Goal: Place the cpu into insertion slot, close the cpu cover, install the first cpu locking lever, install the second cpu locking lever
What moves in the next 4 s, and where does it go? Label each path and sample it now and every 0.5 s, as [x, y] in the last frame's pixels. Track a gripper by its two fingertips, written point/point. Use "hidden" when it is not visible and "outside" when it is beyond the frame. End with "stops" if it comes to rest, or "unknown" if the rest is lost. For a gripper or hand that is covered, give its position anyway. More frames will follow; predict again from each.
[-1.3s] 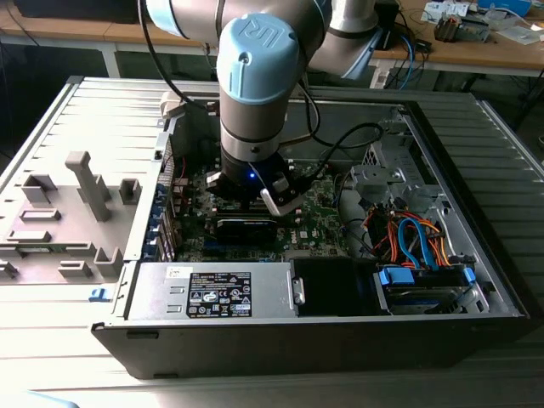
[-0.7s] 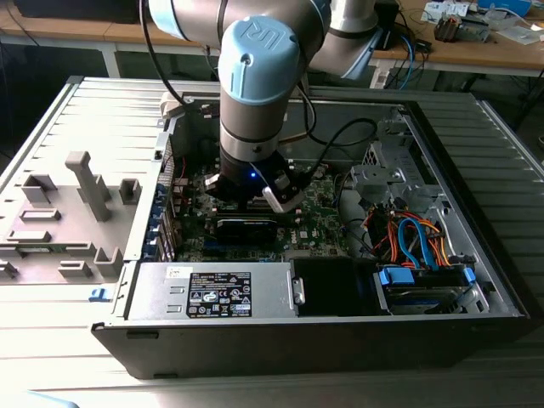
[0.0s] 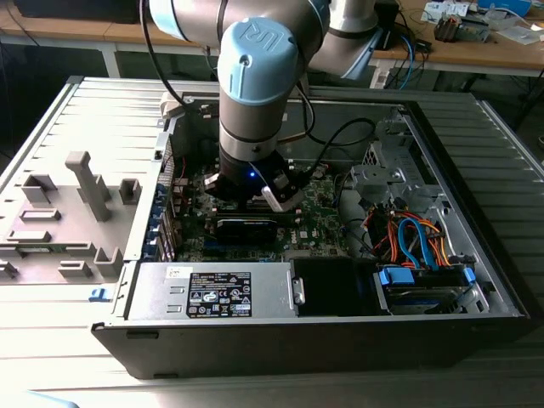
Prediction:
gripper: [240, 205]/[240, 205] [239, 205]/[238, 205] [239, 204]/[238, 204] [238, 203]/[237, 203] [242, 205]/[241, 205] [250, 201]/[250, 201] [261, 199]/[260, 199] [268, 198]/[267, 198] [268, 194]/[268, 194]

